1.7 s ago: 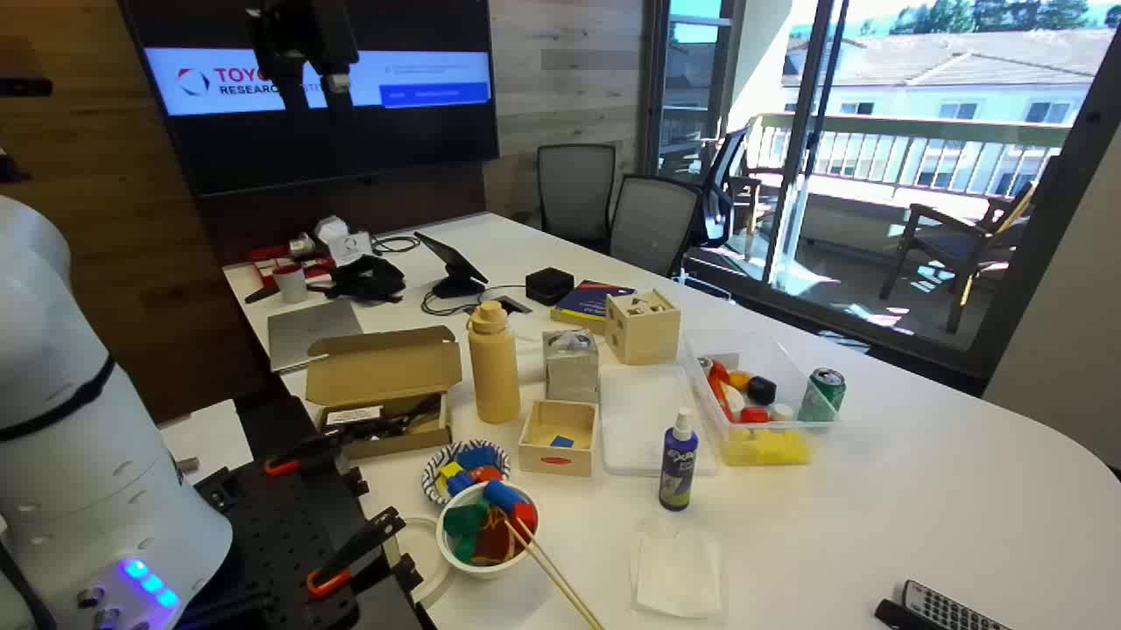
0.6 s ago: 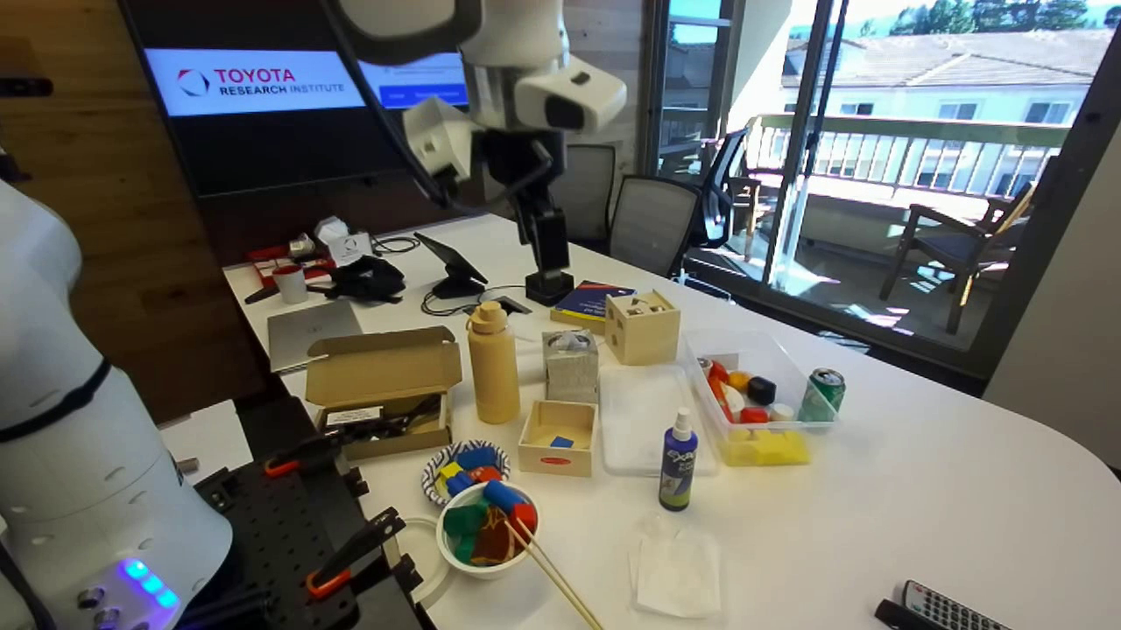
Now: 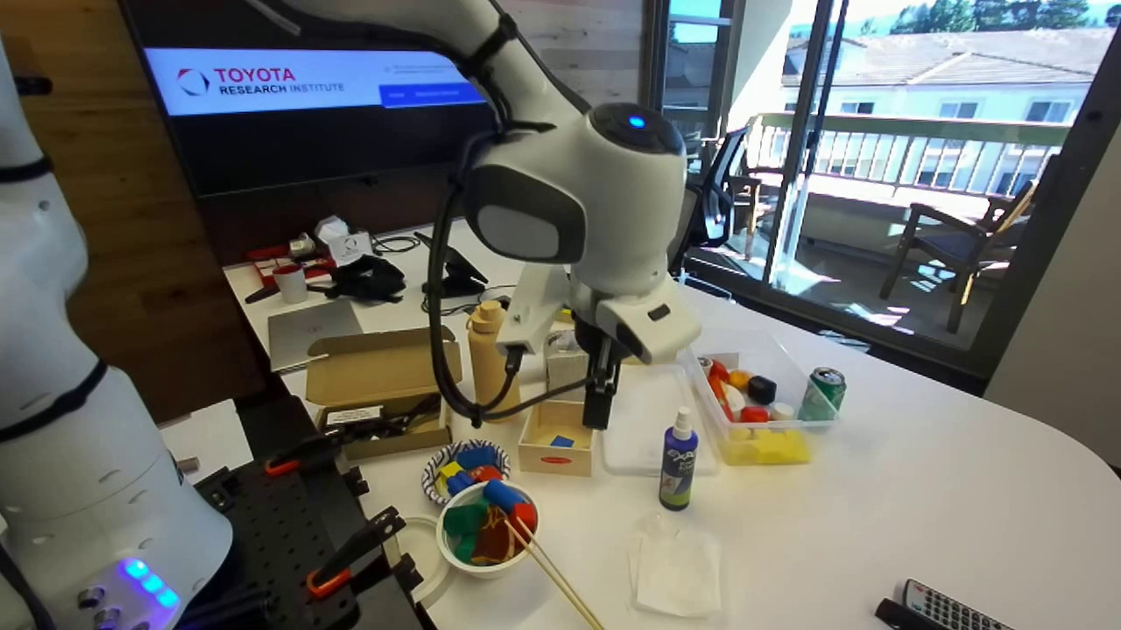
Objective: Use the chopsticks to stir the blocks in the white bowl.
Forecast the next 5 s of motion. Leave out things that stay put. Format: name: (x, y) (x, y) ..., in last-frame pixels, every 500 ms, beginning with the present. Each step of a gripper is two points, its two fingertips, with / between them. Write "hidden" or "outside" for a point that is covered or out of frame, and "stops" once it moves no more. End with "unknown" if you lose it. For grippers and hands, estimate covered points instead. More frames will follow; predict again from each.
wooden chopsticks: (557, 576) (557, 576) (557, 576) (557, 576) (557, 576) (557, 576) (557, 576) (558, 576) (560, 573) (582, 540) (571, 493)
gripper: (598, 427)/(606, 371) (594, 537)/(622, 478) (567, 595)/(605, 540) (574, 618)/(614, 568) outside/(619, 603) outside/(621, 614) outside/(612, 611) outside/(599, 621) outside/(590, 628) (601, 581)/(606, 575) (586, 497)/(590, 492)

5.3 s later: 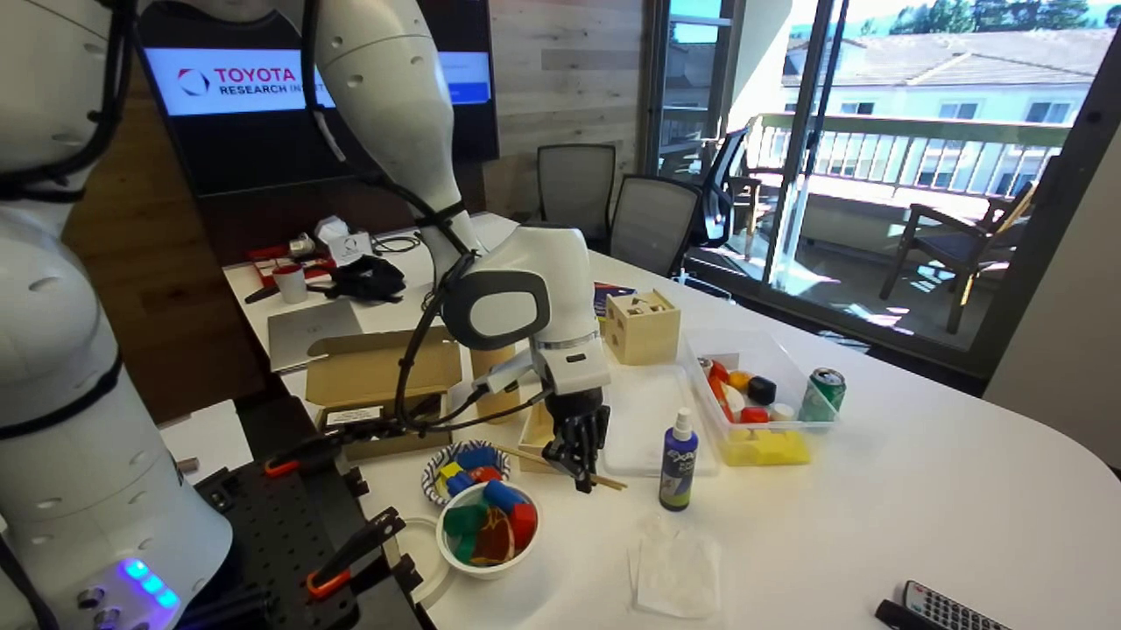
wooden chopsticks: (564, 467) (582, 494) (540, 522) (536, 542) (540, 541) (542, 533) (551, 536) (550, 544) (547, 527) (556, 513) (562, 531)
gripper: (588, 488)/(592, 483) (605, 515)/(611, 509) (564, 543)/(570, 537) (556, 569)/(563, 564) (569, 561)/(575, 556) (557, 550)/(562, 544) (580, 552)/(585, 546) (577, 572)/(582, 567) (574, 541)/(578, 535) (587, 521)/(591, 515) (595, 545)/(598, 539)

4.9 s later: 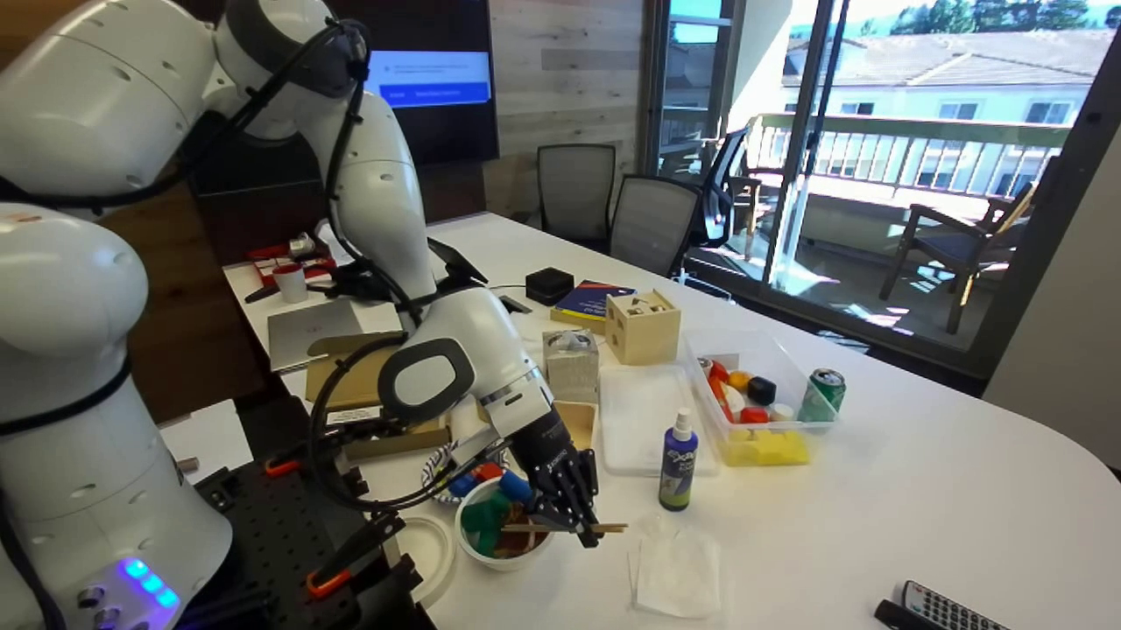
wooden chopsticks: (564, 529) (553, 531) (545, 502) (562, 493) (560, 513) (556, 510) (551, 508) (554, 506) (566, 513) (560, 520) (556, 533)
green block: (482, 516) (483, 511) (485, 490) stops
brown block: (511, 535) (508, 532) (499, 518) stops
gripper: (595, 540)/(599, 534) (580, 548)/(583, 542) (576, 515)/(578, 509) (597, 502)/(599, 496) (595, 523)/(597, 517) (571, 525)/(574, 520) (570, 520)/(572, 514) (585, 524)/(588, 518) (599, 542)/(602, 535) (586, 543)/(590, 537) (572, 567)/(577, 560)

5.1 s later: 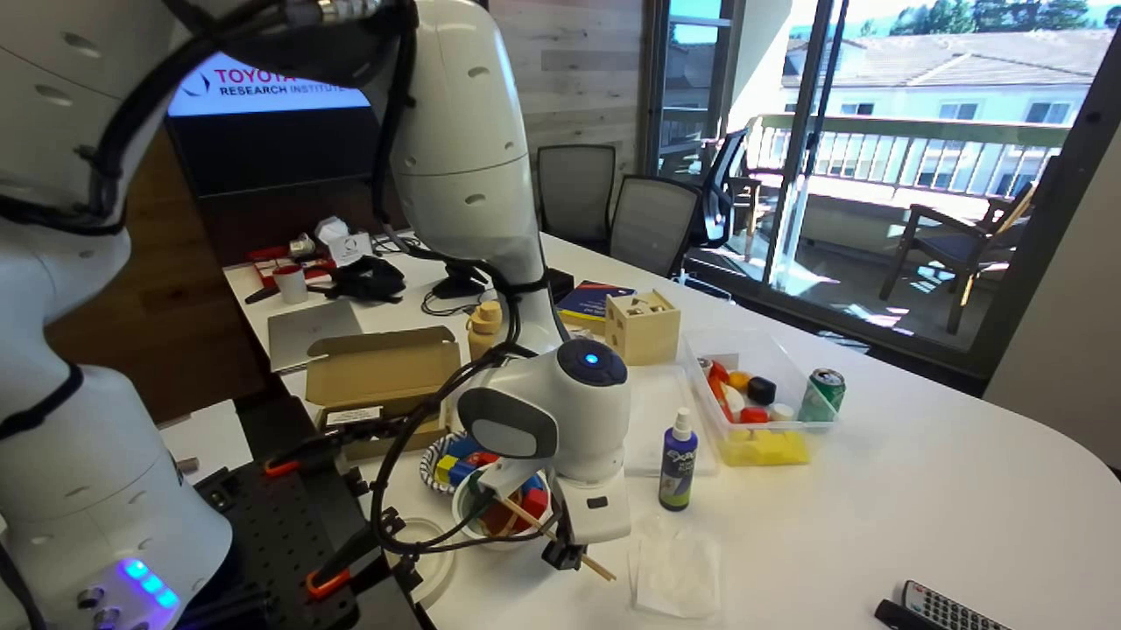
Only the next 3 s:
gripper: (575, 565)/(579, 559) (580, 558)/(584, 552) (578, 563)/(582, 557) (576, 569)/(585, 554) (569, 575)/(595, 533) (569, 575)/(599, 527) (565, 545)/(596, 495)

